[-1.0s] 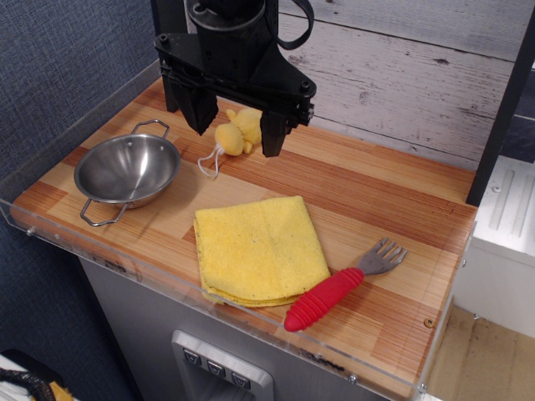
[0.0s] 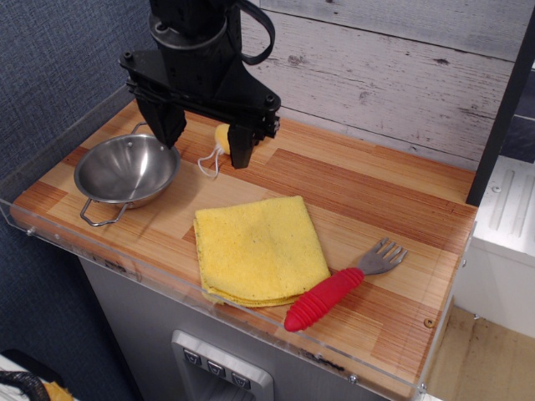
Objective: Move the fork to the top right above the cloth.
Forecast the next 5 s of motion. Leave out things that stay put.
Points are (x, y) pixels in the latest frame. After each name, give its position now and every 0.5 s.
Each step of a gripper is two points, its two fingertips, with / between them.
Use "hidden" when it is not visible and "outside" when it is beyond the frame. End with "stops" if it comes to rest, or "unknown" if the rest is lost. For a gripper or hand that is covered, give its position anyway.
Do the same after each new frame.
fork with red handle: (345, 284) (345, 284) (345, 284) (345, 284) (345, 284) (341, 279) (335, 270) (312, 179) (308, 116) (339, 147) (369, 178)
black robot gripper: (170, 147)/(240, 167) (215, 185)/(284, 213) (250, 222)/(315, 259) (268, 256)/(331, 296) (281, 285)/(342, 328) (286, 294)/(329, 327) (284, 291)/(318, 316) (263, 203)/(301, 222) (260, 142)/(299, 159) (292, 173)/(329, 190) (324, 204)/(359, 221)

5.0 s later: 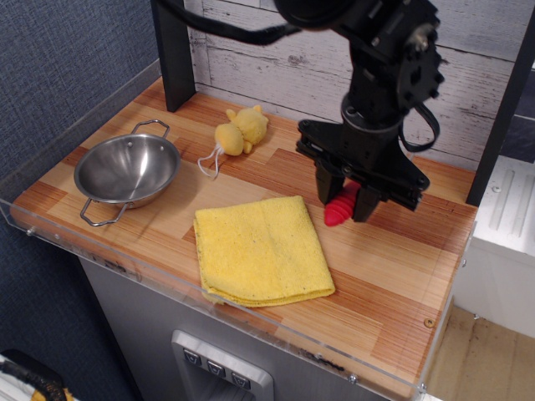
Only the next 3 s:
fork with red handle: (369, 178) (373, 192) (377, 206) stops
black robot gripper: (324, 204)/(359, 221) (330, 216)/(363, 233) (336, 229)/(367, 244) (324, 226)/(372, 249) (324, 216)/(383, 241) (315, 160)/(382, 183) (290, 109)/(364, 133)

